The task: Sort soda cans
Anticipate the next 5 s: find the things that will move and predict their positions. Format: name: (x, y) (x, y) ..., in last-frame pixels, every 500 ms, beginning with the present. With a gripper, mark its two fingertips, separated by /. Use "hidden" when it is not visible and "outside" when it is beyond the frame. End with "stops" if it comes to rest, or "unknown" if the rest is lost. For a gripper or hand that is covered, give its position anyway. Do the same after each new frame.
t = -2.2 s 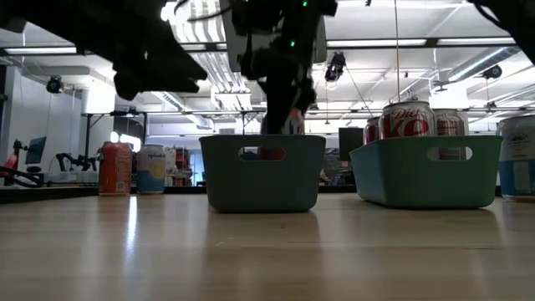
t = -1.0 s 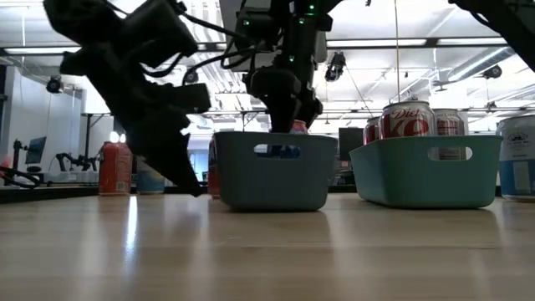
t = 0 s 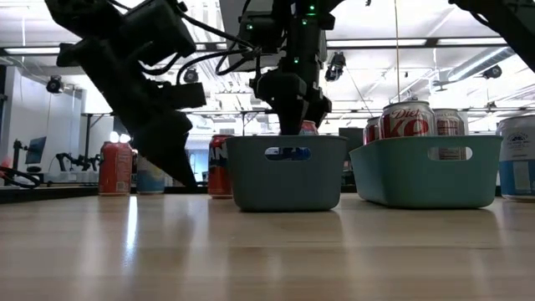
left gripper: (196, 188)/(192, 189) (198, 170)/(194, 172) (198, 155)/(194, 157) (206, 145)/(201, 147) (215, 144)/(210, 146) (225, 153)/(209, 161) (235, 155)/(213, 163) (246, 153)/(220, 160) (252, 155)/(224, 162) (249, 160)/(223, 168) (242, 164)/(220, 172)
right gripper: (289, 149)/(308, 139) (289, 146)/(309, 136) (287, 137)/(308, 128) (286, 80)/(301, 84) (306, 64)/(318, 81) (301, 70)/(316, 88) (299, 72)/(314, 91) stops

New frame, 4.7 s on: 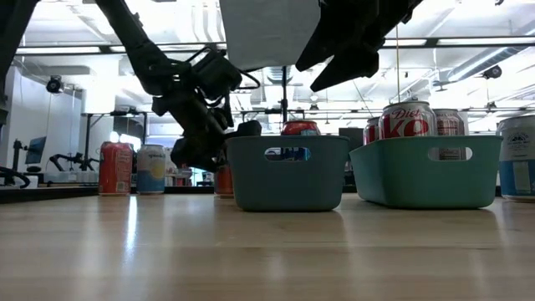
red Fanta can: (230, 166) (227, 166) (221, 129) (226, 79) (248, 81) (268, 126) (267, 141) (263, 158) stops
left gripper: (246, 162)/(222, 171) (239, 165)/(219, 172) (238, 130)/(212, 135) (248, 75)/(217, 90) (275, 77)/(239, 93) (296, 123)/(256, 127) (289, 137)/(252, 140) (286, 147)/(245, 150) (269, 115)/(234, 123) (215, 119)/(195, 125) (227, 176)/(222, 179)
right gripper: (297, 69)/(312, 90) (297, 69)/(313, 91) (296, 65)/(311, 88) (305, 47)/(313, 71) (327, 21)/(327, 50) (340, 13)/(338, 46) (343, 20)/(340, 52) (344, 26)/(342, 58) (323, 85)/(318, 102) (346, 90)/(343, 87) (407, 45)/(403, 41)

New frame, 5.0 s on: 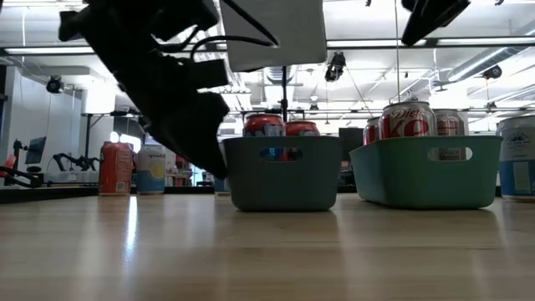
left gripper: (227, 176)/(222, 179) (234, 128)/(224, 141) (242, 80)/(226, 103) (287, 49)/(270, 74) (390, 43)/(377, 59) (429, 59)/(420, 67) (472, 148)/(370, 124) (465, 157)/(372, 133) (379, 143)/(338, 130) (289, 129)/(279, 126) (193, 114)/(183, 120)

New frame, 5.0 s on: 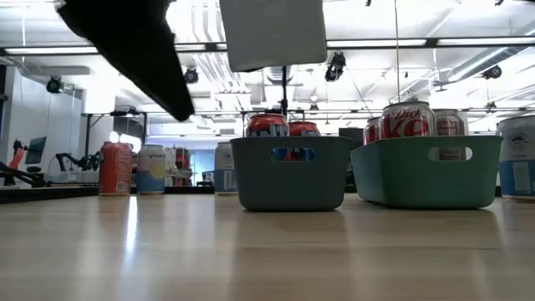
red Fanta can: hidden hidden (390, 119) (357, 136) (359, 139) (366, 138) (372, 137) (354, 86) (321, 51) (318, 89) (314, 128)
left gripper: (193, 114)/(183, 120) (195, 80)/(193, 102) (194, 52)/(198, 86) (186, 43)/(191, 81) (199, 41)/(195, 74) (203, 47)/(197, 79) (207, 49)/(199, 79) (215, 40)/(204, 72) (222, 31)/(209, 65) (223, 29)/(210, 64) (225, 26)/(211, 63)
right gripper: outside outside (434, 128)/(371, 118) (406, 146)/(333, 129) (399, 124)/(320, 118) (407, 56)/(326, 82) (409, 92)/(336, 99) (379, 55)/(330, 65) (327, 37)/(312, 43) (321, 75)/(309, 77) (315, 113)/(306, 112)

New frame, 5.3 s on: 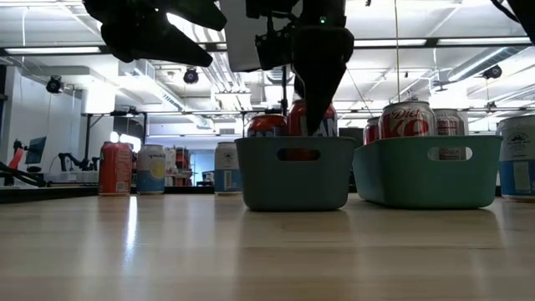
left gripper: (226, 25)/(211, 63) (224, 29)/(210, 65) (225, 49)/(206, 79) (224, 95)/(200, 115) (214, 130)/(185, 141) (205, 141)/(176, 148) (204, 141)/(176, 148) (199, 114)/(171, 121) (178, 98)/(149, 102) (144, 119)/(114, 115) (135, 113)/(104, 111)
right gripper: (311, 136)/(304, 132) (310, 136)/(302, 128) (324, 82)/(315, 91) (360, 96)/(337, 105) (352, 134)/(335, 134) (330, 158)/(324, 150) (324, 163)/(320, 154) (320, 125)/(311, 125) (319, 69)/(308, 73) (323, 32)/(320, 29) (330, 37)/(326, 33)

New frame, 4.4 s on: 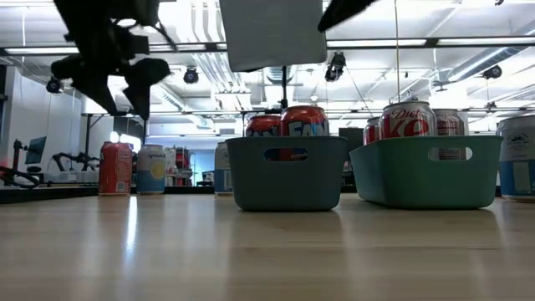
left gripper: (146, 120)/(115, 116) (137, 114)/(106, 112) (127, 108)/(97, 107) (121, 115)/(92, 113) (123, 130)/(94, 125) (145, 138)/(118, 132) (139, 144)/(120, 137) (131, 152)/(114, 145) (128, 156)/(111, 147) stops
right gripper: (322, 31)/(318, 28) (328, 36)/(324, 32) (335, 41)/(330, 37) (336, 41)/(331, 36) (332, 36)/(327, 31) (325, 30)/(320, 26) (333, 47)/(329, 43) (338, 57)/(334, 53) (338, 58)/(334, 53) stops

